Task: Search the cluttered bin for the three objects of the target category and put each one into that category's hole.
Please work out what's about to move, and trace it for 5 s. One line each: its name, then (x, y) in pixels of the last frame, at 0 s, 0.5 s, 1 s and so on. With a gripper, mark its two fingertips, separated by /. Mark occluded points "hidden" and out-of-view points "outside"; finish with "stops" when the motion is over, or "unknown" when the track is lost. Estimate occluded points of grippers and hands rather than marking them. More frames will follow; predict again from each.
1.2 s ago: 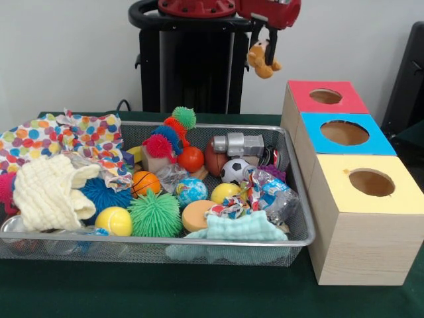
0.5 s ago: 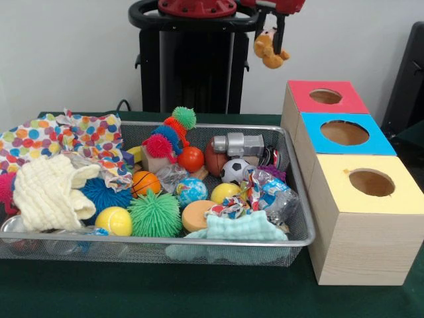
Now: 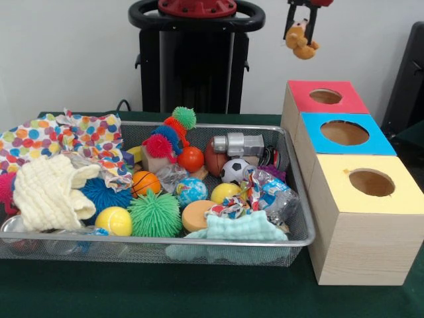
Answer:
small brown plush bear: (301, 40) (321, 47) (335, 63) (331, 79) (326, 89) (324, 90) (324, 90) (325, 91) (324, 98) (320, 98) (320, 98)
gripper: (291, 42)/(283, 40) (315, 46)/(307, 44) (332, 61)/(324, 60) (325, 79)/(318, 78) (322, 89)/(315, 88) (327, 91)/(306, 87) (326, 91)/(305, 87) (328, 88)/(306, 84) (336, 77)/(312, 73) stops

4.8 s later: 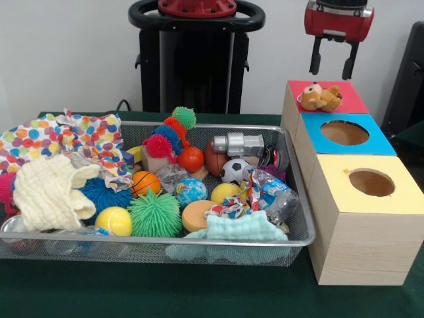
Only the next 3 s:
gripper: (337, 76)/(313, 72) (348, 76)/(324, 73) (357, 77)/(331, 74) (350, 76)/(337, 74) (343, 75)/(343, 75) (332, 89)/(332, 89) (316, 106)/(316, 106)

